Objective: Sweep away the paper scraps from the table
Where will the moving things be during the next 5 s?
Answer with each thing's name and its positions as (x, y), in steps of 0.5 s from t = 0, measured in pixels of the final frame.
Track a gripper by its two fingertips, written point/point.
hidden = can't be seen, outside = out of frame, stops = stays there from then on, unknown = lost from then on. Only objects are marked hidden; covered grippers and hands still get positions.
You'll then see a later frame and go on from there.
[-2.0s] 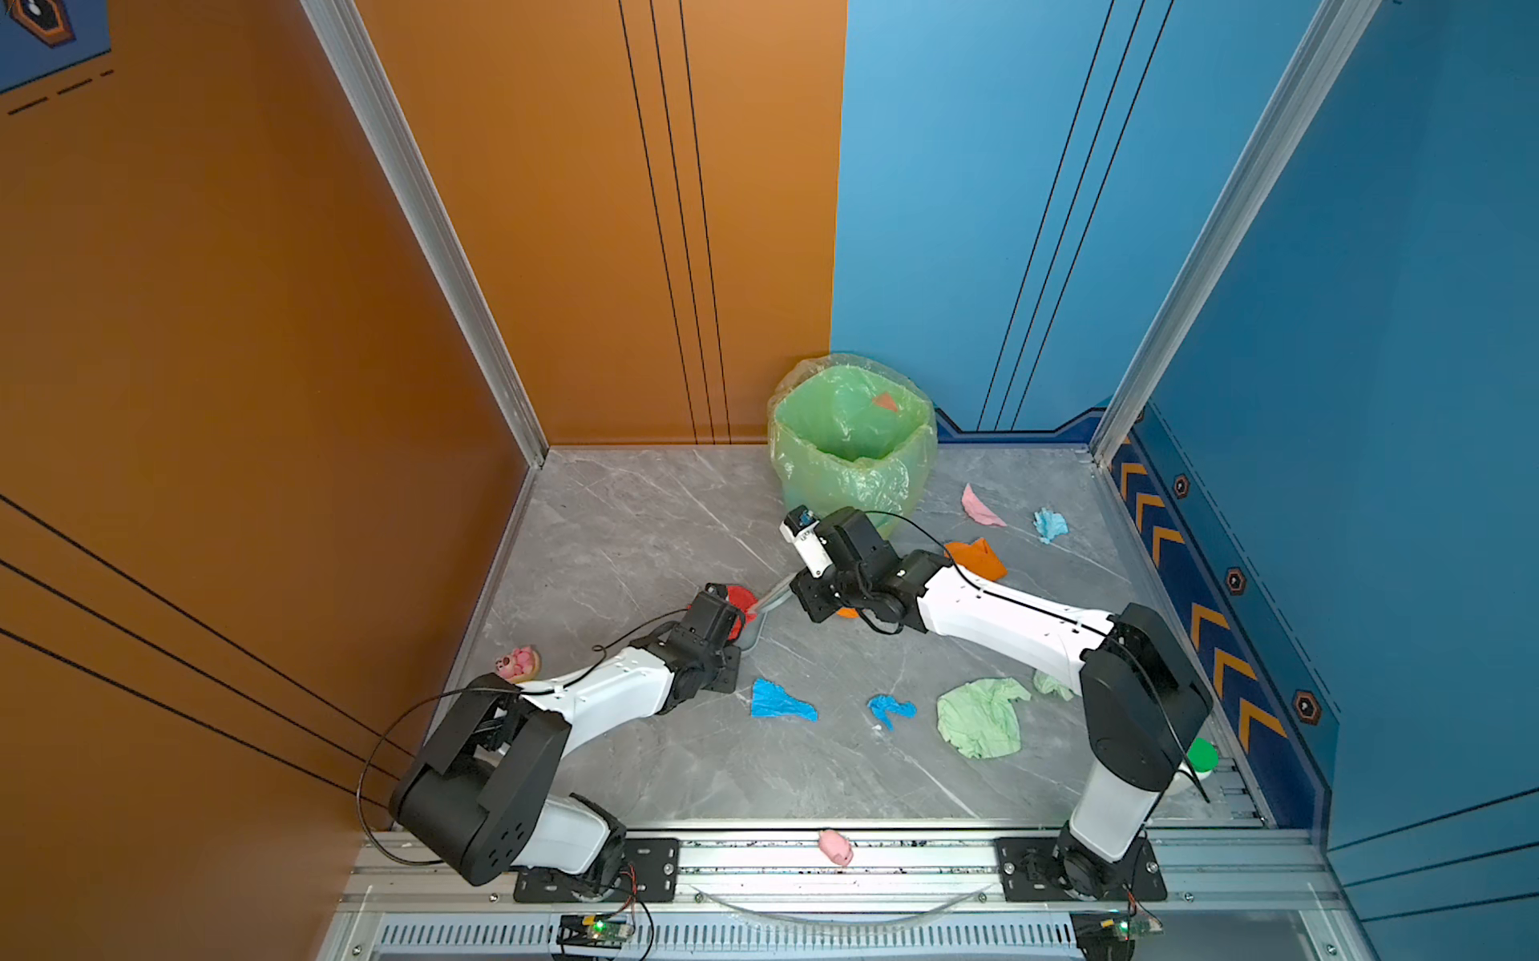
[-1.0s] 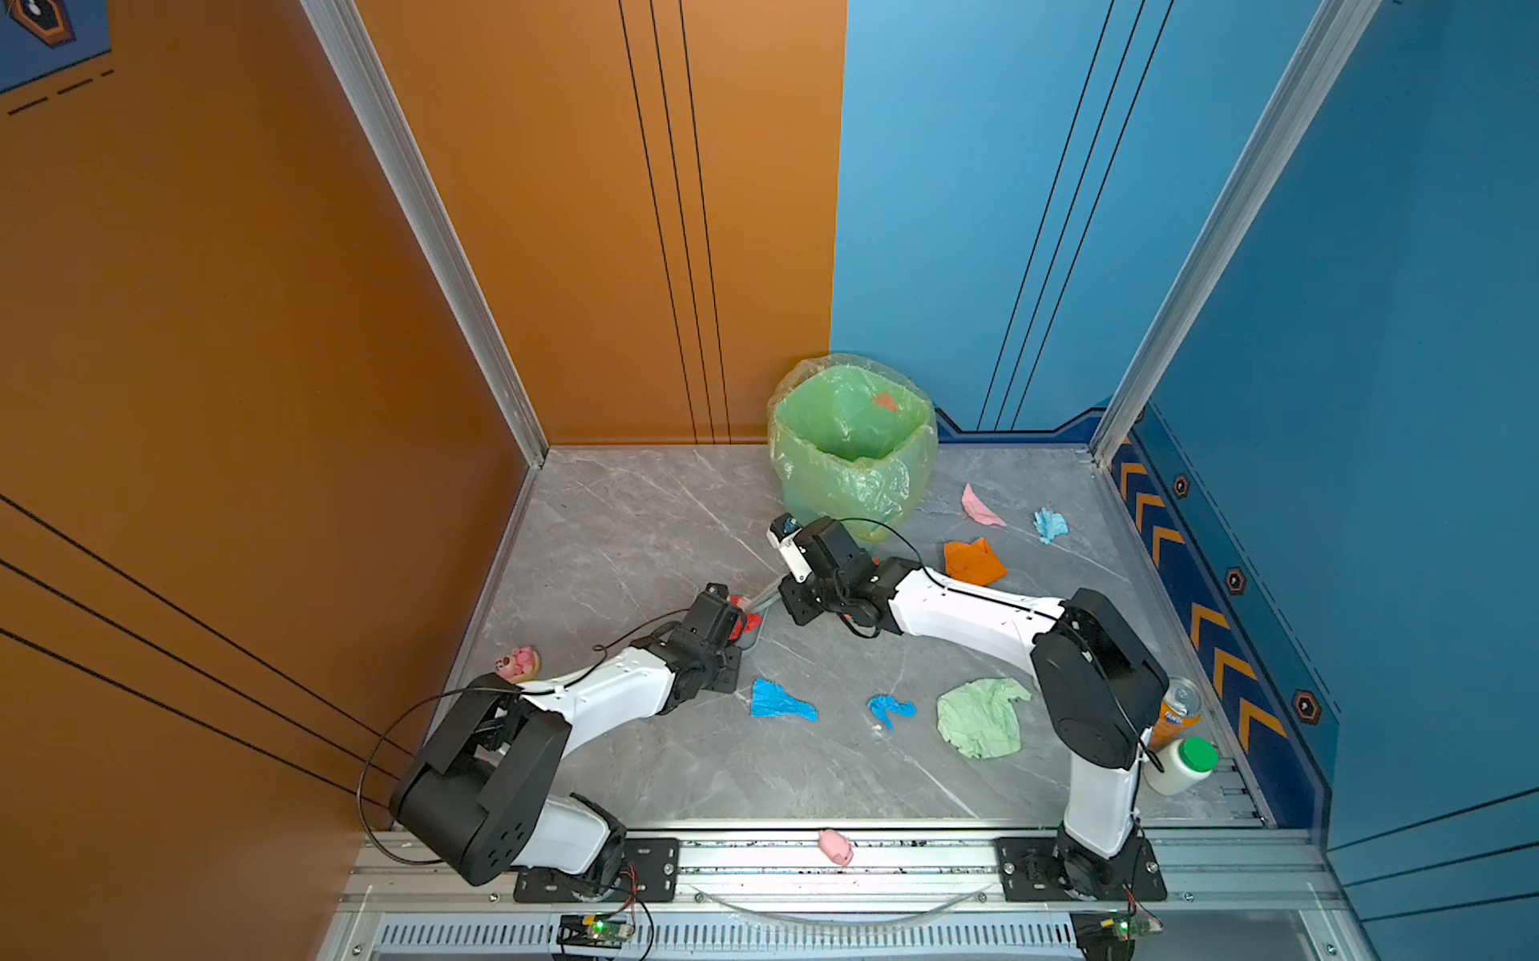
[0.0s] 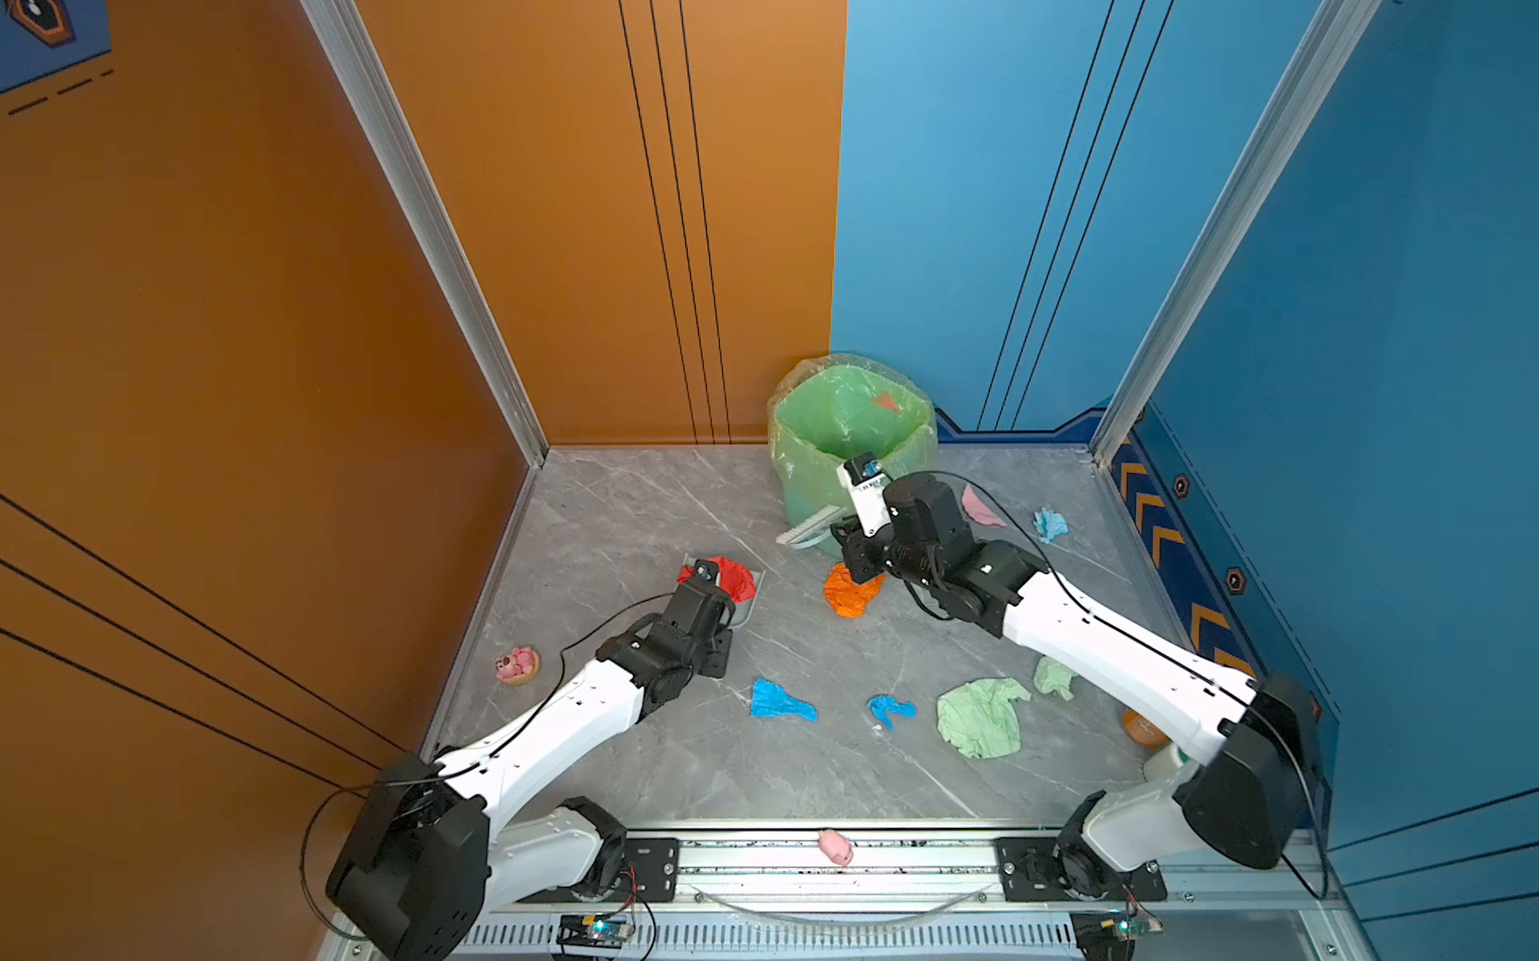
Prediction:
grey dustpan: (721, 598) (720, 541) (731, 466) (753, 400) (782, 359) (808, 348) (818, 355) (811, 340) (796, 327) (726, 350) (669, 473)
grey hand brush: (820, 524) (868, 530) (907, 546) (922, 569) (929, 583) (933, 589) (933, 591) (933, 593) (931, 586) (895, 608) (825, 682)
red paper scrap: (719, 579) (723, 525) (737, 453) (761, 393) (798, 361) (828, 360) (839, 389) hidden hidden hidden hidden
robot's left gripper: (700, 633)/(712, 635) (693, 582)/(706, 585) (701, 508)/(715, 513) (721, 439)/(735, 444) (749, 394)/(761, 401) (780, 378)/(790, 387) (777, 379)/(783, 390) (776, 357)/(780, 369) (764, 354)/(770, 365) (706, 391)/(718, 399) (654, 515)/(668, 517)
robot's right gripper: (834, 529)/(844, 523) (896, 531)/(908, 527) (928, 552)/(939, 547) (939, 572)/(950, 567) (949, 589)/(961, 585) (955, 596)/(966, 592) (955, 597)/(967, 594) (951, 599)/(962, 596) (951, 590)/(963, 587) (917, 600)/(927, 595) (840, 680)/(844, 669)

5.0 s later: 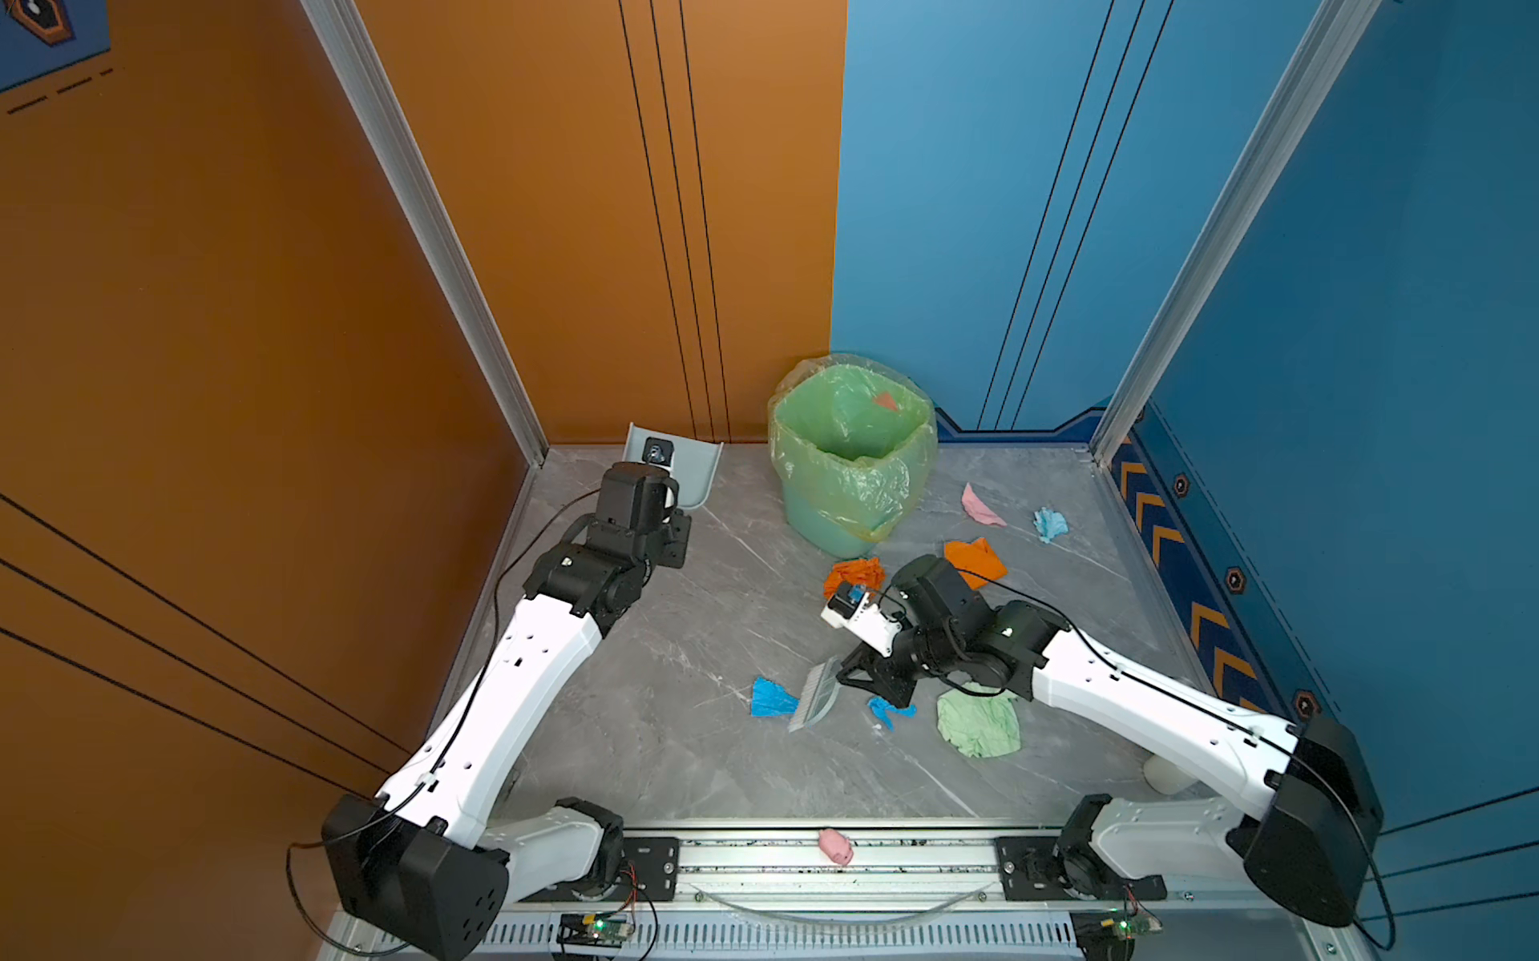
grey dustpan: (669, 473) (679, 529) (685, 548) (694, 568) (714, 581) (724, 583) (724, 589) (717, 598) (715, 608) (729, 634) (745, 658)
grey hand brush: (825, 682) (790, 688) (786, 623) (815, 611) (879, 669) (892, 694) (832, 644) (796, 615) (794, 581) (786, 562) (784, 568)
large blue paper scrap: (779, 702) (774, 680) (769, 614) (774, 596) stops
small blue paper scrap: (890, 709) (890, 709) (890, 709) (890, 709) (890, 709) (876, 698) (808, 646) (782, 610) stops
robot's left gripper: (654, 515)/(668, 517) (660, 573)/(673, 574) (668, 591)/(680, 591) (675, 606)/(687, 606) (694, 611)/(706, 612) (703, 612)/(715, 613) (703, 622)/(715, 624) (695, 633)/(707, 634) (691, 647)/(703, 647) (703, 666)/(715, 668) (715, 692)/(727, 695)
robot's right gripper: (840, 680)/(844, 670) (808, 698)/(812, 687) (791, 613)/(798, 604) (831, 596)/(839, 587) (899, 662)/(909, 656) (909, 697)/(919, 692) (843, 641)/(853, 636) (808, 606)/(817, 599) (812, 579)/(822, 573) (800, 558)/(810, 554) (798, 560)/(808, 556)

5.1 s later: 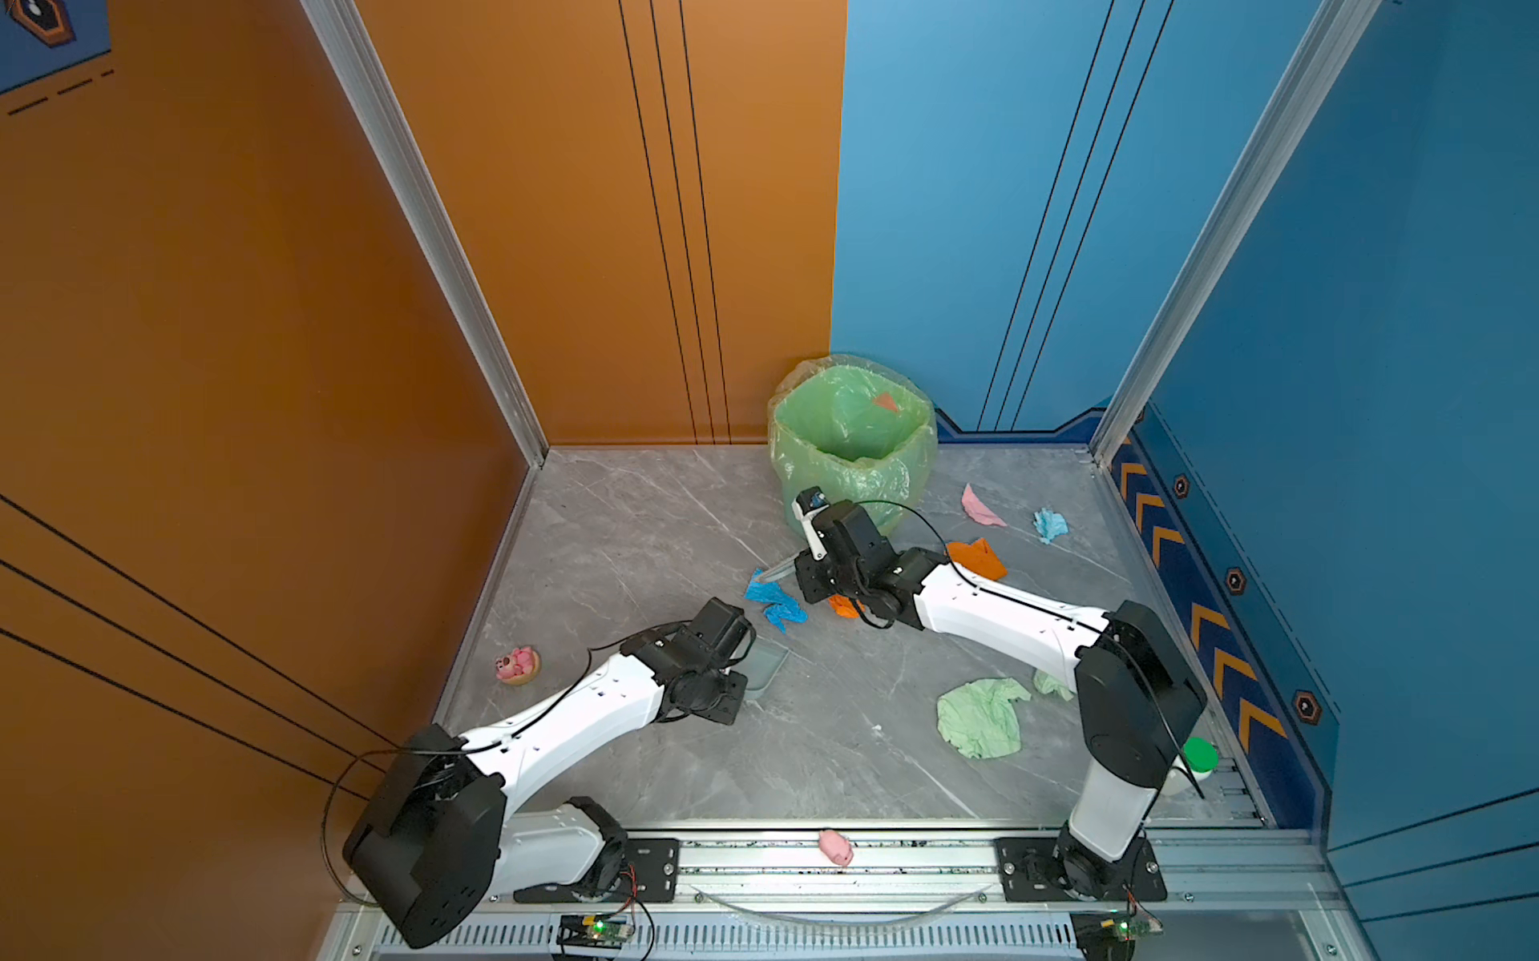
grey hand brush: (784, 569) (784, 589) (778, 616) (776, 632) (779, 624) (784, 603) (774, 634) (782, 627) (786, 603) (779, 627) (788, 620)
large blue paper scrap: (769, 593) (769, 591) (759, 608) (753, 618) (755, 618) (757, 620) (753, 639) (753, 639) (755, 637) (750, 640) (744, 632)
small blue paper scrap: (784, 615) (784, 615) (770, 638) (756, 653) (752, 653) (750, 651) (755, 653) (755, 665) (755, 663) stops
robot's right gripper: (798, 561)/(808, 557) (797, 579)/(807, 575) (779, 614)/(788, 609) (782, 626)/(790, 621) (801, 603)/(809, 597) (800, 587)/(809, 581) (796, 610)/(804, 602) (797, 614)/(805, 605) (802, 594)/(811, 585) (785, 623)/(792, 613) (800, 607)/(807, 598)

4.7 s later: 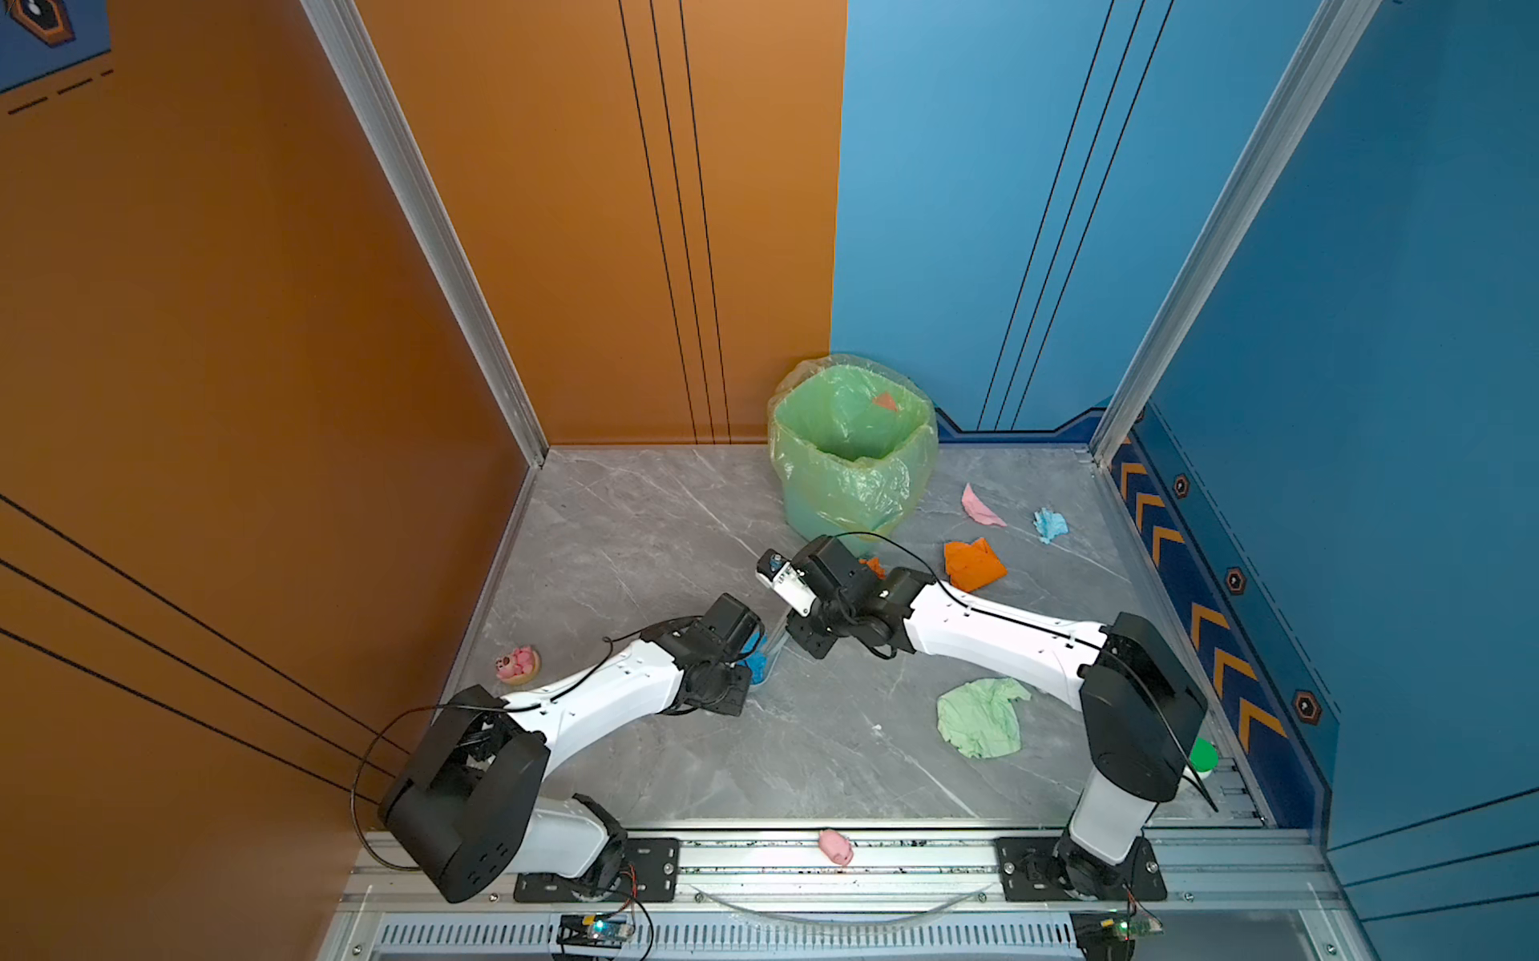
grey dustpan: (743, 653) (736, 637) (729, 620) (724, 555) (726, 483) (751, 409) (788, 354) (816, 354) (837, 366) stops
grey hand brush: (777, 637) (796, 609) (815, 581) (849, 572) (875, 590) (888, 611) (907, 613) (915, 611) (917, 609) (906, 605) (896, 601)
large blue paper scrap: (748, 641) (741, 626) (733, 610) (726, 541) (730, 468) (758, 396) (799, 347) (828, 353) (849, 368) hidden hidden
small blue paper scrap: (753, 663) (744, 647) (736, 632) (731, 565) (733, 493) (758, 420) (796, 371) (821, 376) (839, 389) hidden hidden
robot's left gripper: (717, 690)/(728, 693) (712, 685)/(724, 687) (699, 658)/(712, 660) (696, 592)/(709, 594) (695, 519)/(709, 522) (719, 446)/(733, 449) (761, 384)/(774, 388) (796, 390)/(808, 395) (803, 400)/(813, 408) (792, 402)/(799, 412) (789, 394)/(793, 405)
robot's right gripper: (792, 622)/(799, 613) (804, 601)/(812, 592) (829, 581)/(837, 573) (872, 572)/(881, 564) (899, 590)/(908, 583) (913, 611)/(921, 605) (934, 619)/(944, 613) (946, 619)/(956, 615) (937, 613)/(948, 610) (921, 607)/(931, 604) (915, 602)/(925, 599)

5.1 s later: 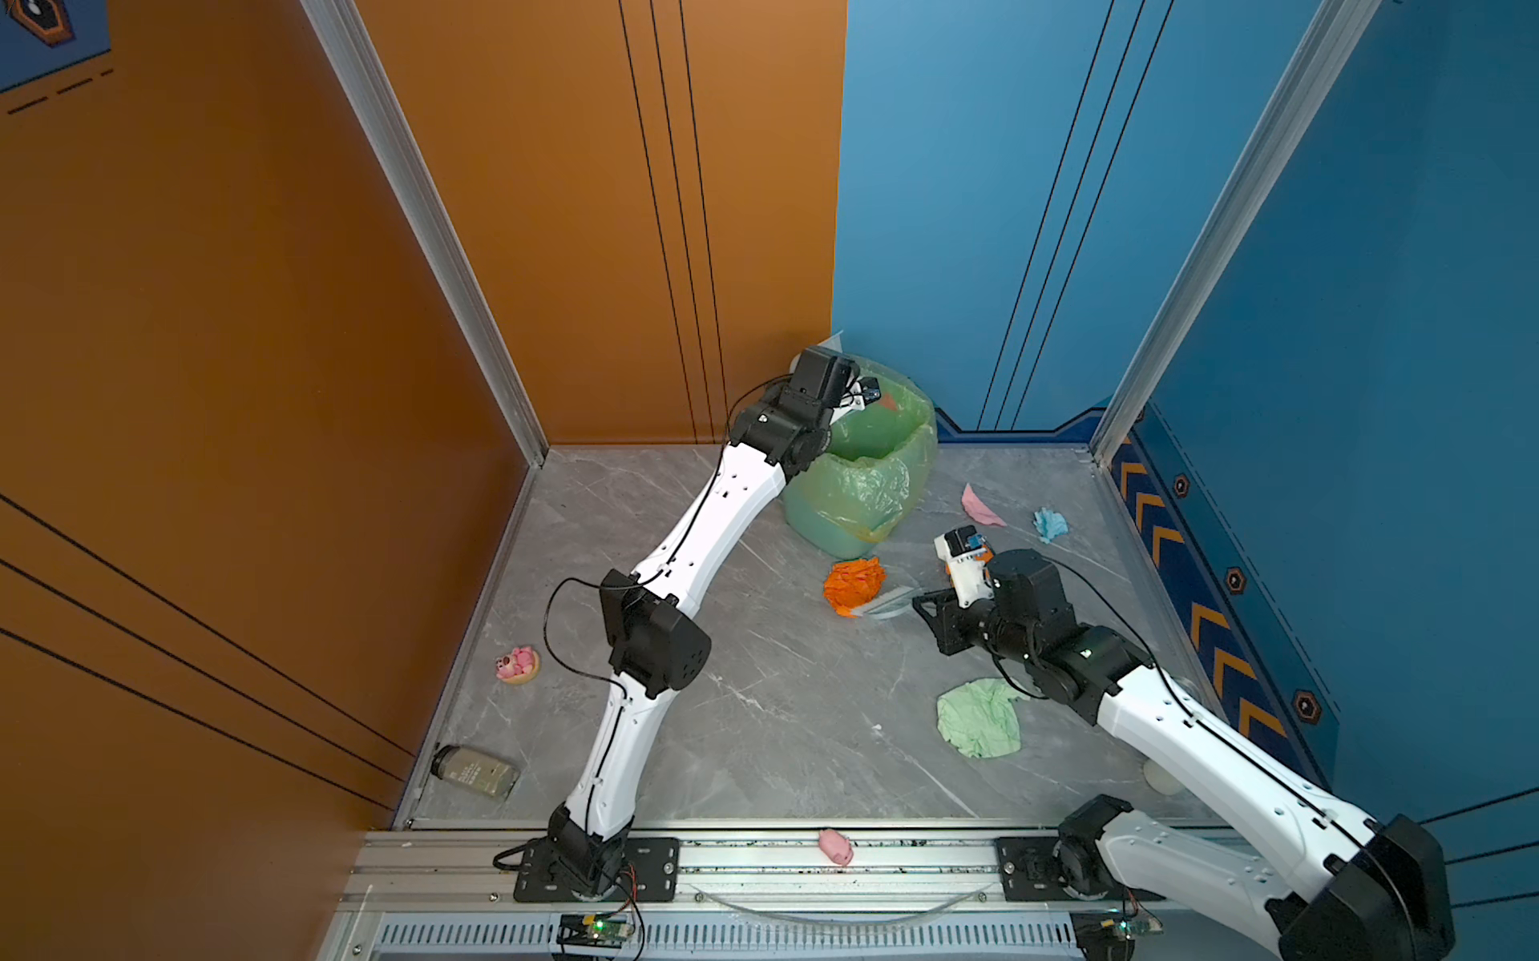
grey dustpan: (839, 375) (839, 382) (842, 386) (844, 369) (802, 309) (735, 402) (719, 526) (746, 583) (768, 624) (794, 643) (810, 646)
grey hand brush: (895, 601) (888, 603) (885, 603) (883, 601) (878, 589) (875, 590) (875, 595) (877, 598) (879, 598) (880, 600) (855, 613)
robot's left gripper: (790, 391)/(793, 403) (794, 385)/(794, 397) (801, 379)/(799, 391) (808, 366)/(807, 378) (760, 337)/(766, 349) (690, 442)/(701, 451) (695, 586)/(708, 591) (718, 627)/(730, 632) (738, 660)/(749, 665) (759, 672)/(769, 678) (775, 674)/(785, 680)
robot's right gripper: (915, 603)/(925, 599) (910, 603)/(920, 599) (905, 606)/(915, 602) (903, 606)/(913, 602) (898, 594)/(908, 590) (894, 594)/(905, 590) (889, 600)/(899, 597) (889, 599)/(900, 596) (888, 597)/(900, 595) (888, 599)/(899, 597) (861, 609)/(871, 606)

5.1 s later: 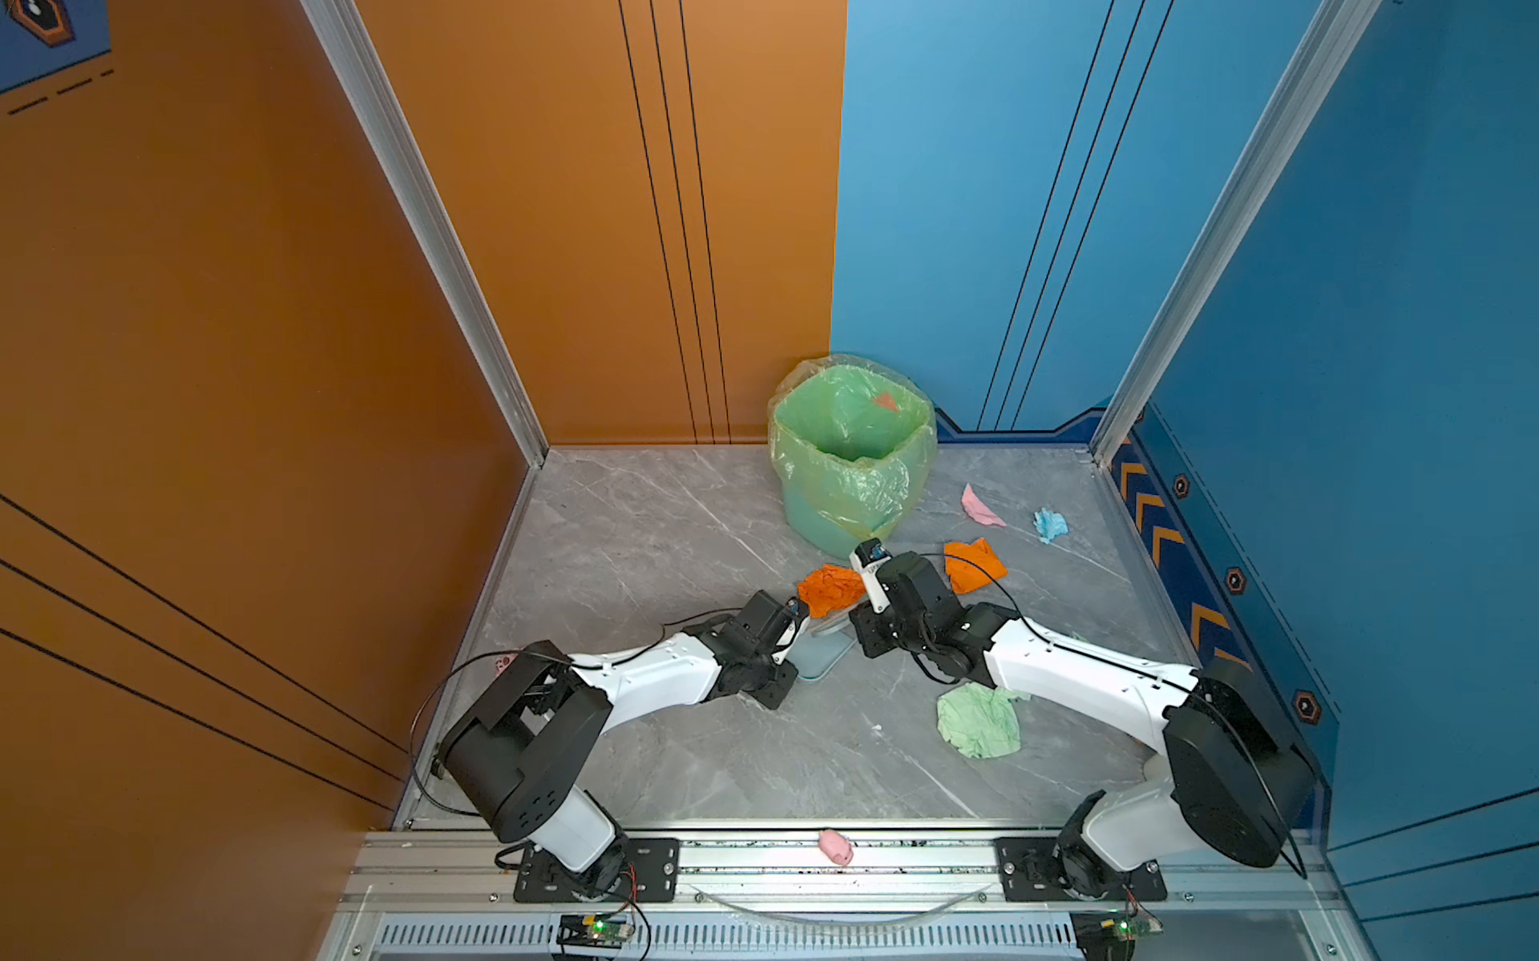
grey dustpan: (813, 646) (813, 646) (806, 651) (806, 651) (806, 650) (806, 649) (806, 649) (806, 649) (804, 644) (797, 631) (791, 620)
grey hand brush: (846, 617) (849, 581) (856, 577) (851, 593) (839, 619) (849, 621) (867, 592) (861, 608) (872, 595) (887, 586) (895, 586)
crumpled orange paper scrap: (830, 589) (827, 591) (828, 591) (827, 591) (815, 607) (811, 625) (807, 635) (803, 637) (802, 631) (796, 615) (791, 603)
robot's left gripper: (775, 674)/(785, 680) (774, 675)/(783, 682) (767, 682)/(777, 689) (766, 683)/(776, 689) (766, 683)/(776, 689) (765, 682)/(775, 688) (765, 682)/(775, 688) (764, 682)/(775, 688) (763, 679)/(773, 685) (757, 658)/(768, 664) (743, 639)/(754, 646)
robot's right gripper: (852, 616)/(862, 612) (863, 587)/(873, 582) (862, 584)/(873, 580) (861, 599)/(872, 595) (850, 630)/(860, 625) (856, 638)/(865, 632) (886, 597)/(896, 594) (871, 612)/(881, 607) (884, 595)/(894, 591) (904, 594)/(915, 590) (908, 594)/(919, 591)

